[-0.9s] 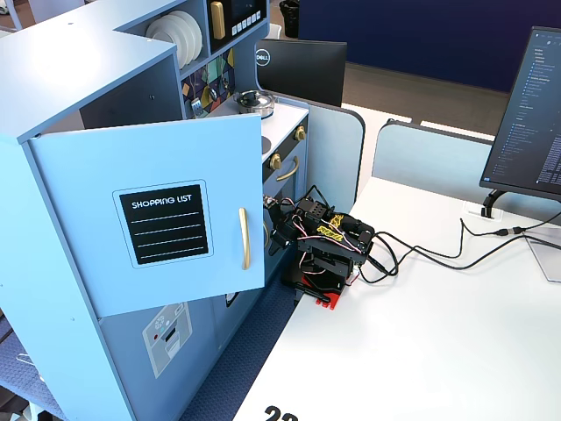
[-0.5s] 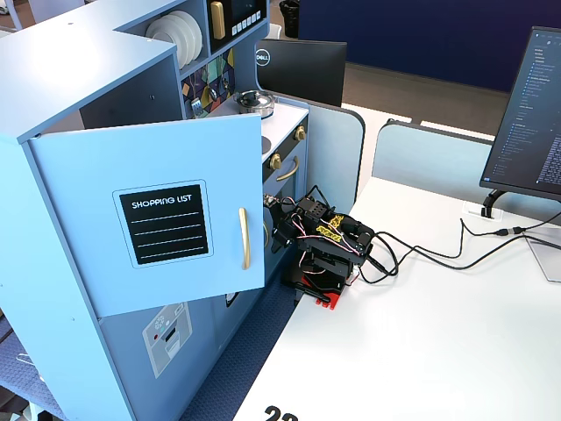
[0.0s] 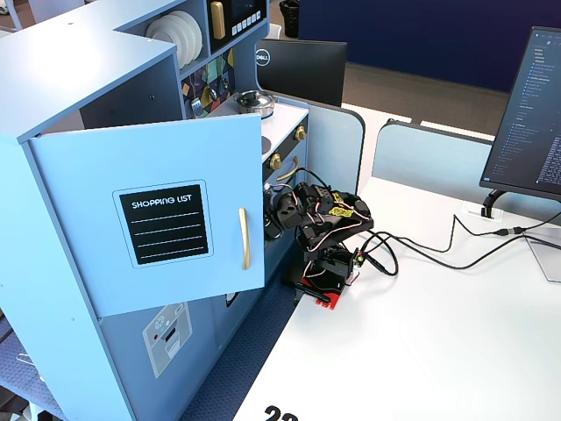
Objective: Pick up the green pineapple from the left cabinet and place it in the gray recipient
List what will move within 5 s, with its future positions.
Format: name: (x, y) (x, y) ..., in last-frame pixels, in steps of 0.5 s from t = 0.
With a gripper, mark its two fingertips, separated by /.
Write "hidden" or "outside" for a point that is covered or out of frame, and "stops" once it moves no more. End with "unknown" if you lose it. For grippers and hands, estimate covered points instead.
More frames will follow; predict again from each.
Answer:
black robot gripper: (255, 245)/(261, 248) (239, 226)/(245, 235) (222, 213)/(226, 226) (204, 209)/(207, 222) (190, 209)/(193, 221) (186, 213)/(188, 222) (195, 201)/(197, 208) (220, 172)/(222, 179) (229, 144)/(228, 152) (224, 120)/(220, 127) (211, 111)/(207, 118)

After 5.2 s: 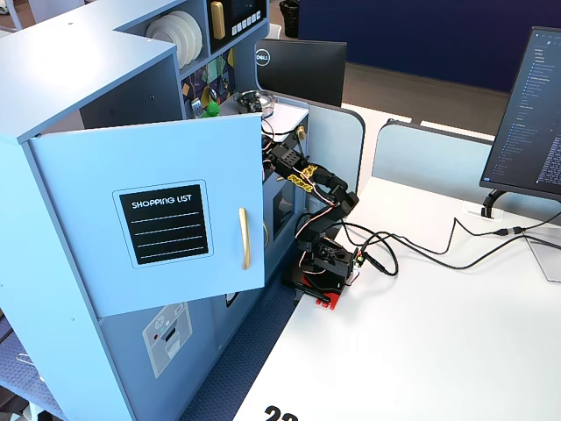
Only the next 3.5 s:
black robot gripper: (202, 117)/(198, 123) (201, 131)/(194, 139) (208, 131)/(199, 143) (235, 155)/(231, 165) (263, 209)/(265, 211) (273, 249)/(275, 249) stops

